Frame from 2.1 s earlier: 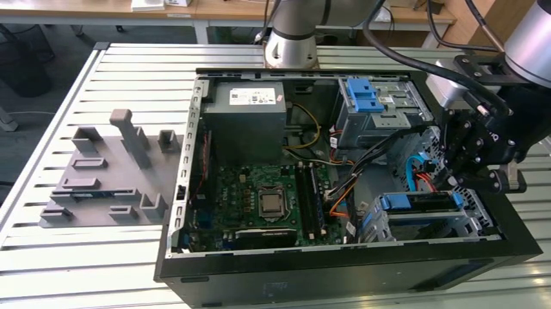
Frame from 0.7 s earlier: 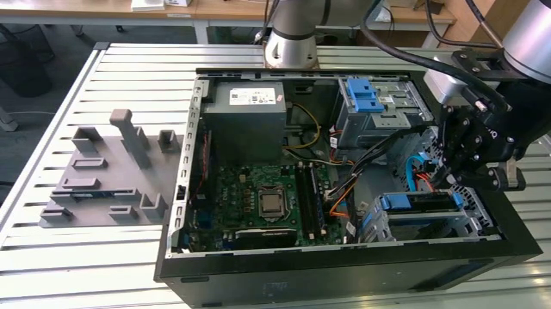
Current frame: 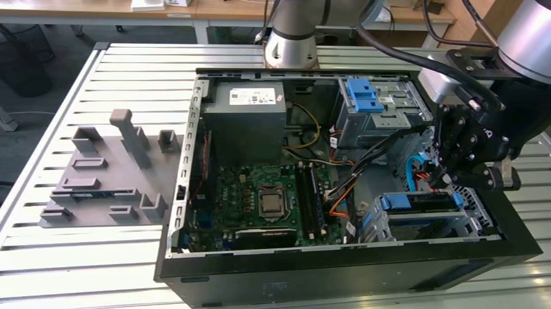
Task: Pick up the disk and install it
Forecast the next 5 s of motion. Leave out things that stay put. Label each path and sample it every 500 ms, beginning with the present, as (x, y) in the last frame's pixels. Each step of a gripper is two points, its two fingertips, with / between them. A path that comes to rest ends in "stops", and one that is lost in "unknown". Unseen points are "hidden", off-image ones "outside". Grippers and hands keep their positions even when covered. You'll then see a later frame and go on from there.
gripper: (437, 185)/(438, 185) (438, 182)/(438, 183) (437, 180)/(437, 180) (434, 178)/(434, 179) (437, 174)/(437, 174) (436, 169)/(436, 169) (434, 164)/(434, 164) (432, 161)/(432, 161) (431, 161)/(431, 161) (428, 164)/(428, 164) (426, 165)/(427, 165)

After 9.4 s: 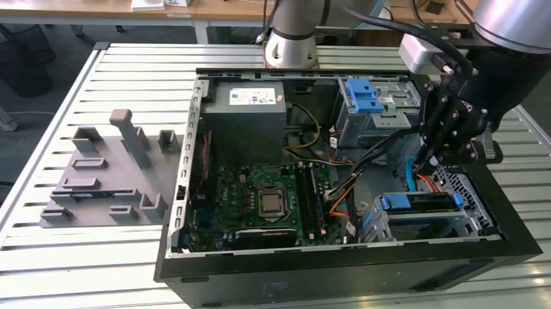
gripper: (422, 163)/(426, 171) (423, 168)/(425, 171) (420, 165)/(422, 168) (422, 170)/(423, 173) (422, 171)/(424, 174) (419, 165)/(420, 169) (419, 174)/(421, 178) (420, 179)/(422, 183) (419, 177)/(421, 180) (419, 177)/(420, 180) (420, 181)/(422, 185)

